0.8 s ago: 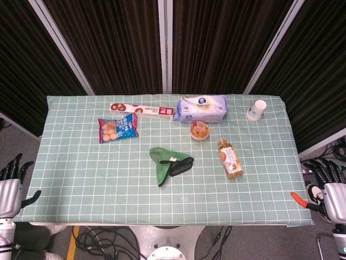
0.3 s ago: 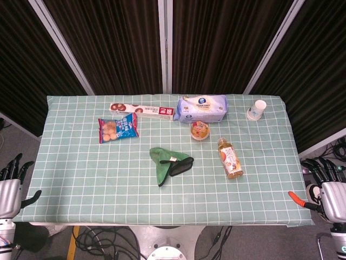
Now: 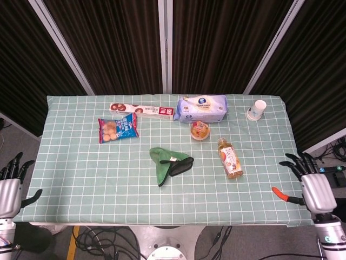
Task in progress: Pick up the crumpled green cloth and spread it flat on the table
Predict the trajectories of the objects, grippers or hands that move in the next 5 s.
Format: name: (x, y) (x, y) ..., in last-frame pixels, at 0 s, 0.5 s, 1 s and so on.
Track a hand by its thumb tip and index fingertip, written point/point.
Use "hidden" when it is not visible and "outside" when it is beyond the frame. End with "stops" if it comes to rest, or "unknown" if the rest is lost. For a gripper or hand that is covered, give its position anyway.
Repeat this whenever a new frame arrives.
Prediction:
green cloth with black trim: (169, 163) (169, 163) (169, 163) (169, 163) (168, 163) (158, 153) (150, 147) (148, 145) stops
left robot hand: (42, 190)/(34, 161) (47, 191)/(41, 162) (49, 191)/(44, 162) (51, 187)/(45, 159) (67, 177)/(62, 149) (94, 168)/(90, 142) (117, 164)/(113, 140) (128, 162)/(125, 142) (129, 161)/(125, 145) (123, 158)/(120, 149) (115, 155)/(113, 151)
right robot hand: (272, 188)/(279, 163) (218, 176)/(219, 157) (179, 166)/(177, 153) (169, 159)/(168, 153) (167, 150)/(164, 146) (153, 136)/(150, 130) (144, 129)/(141, 123) (141, 129)/(138, 122) (139, 129)/(138, 123) (144, 129)/(142, 124) (155, 132)/(152, 127)

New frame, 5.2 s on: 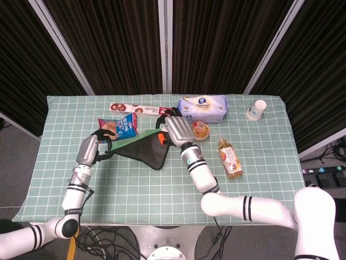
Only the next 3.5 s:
green cloth with black trim: (146, 148) (139, 133) (137, 131) (143, 152) (147, 161) (151, 175) (154, 176) (154, 176)
left robot hand: (112, 154)/(109, 151) (102, 131)/(98, 127) (101, 137)/(98, 133) (106, 165)/(103, 162) (115, 185)/(113, 181) (123, 200)/(129, 175) (102, 186)/(103, 159) (71, 171)/(67, 143)
right robot hand: (160, 134)/(157, 129) (165, 124)/(163, 118) (169, 131)/(166, 125) (175, 157)/(170, 151) (177, 173)/(172, 167) (180, 192)/(176, 179) (207, 189)/(201, 159) (241, 168)/(235, 140)

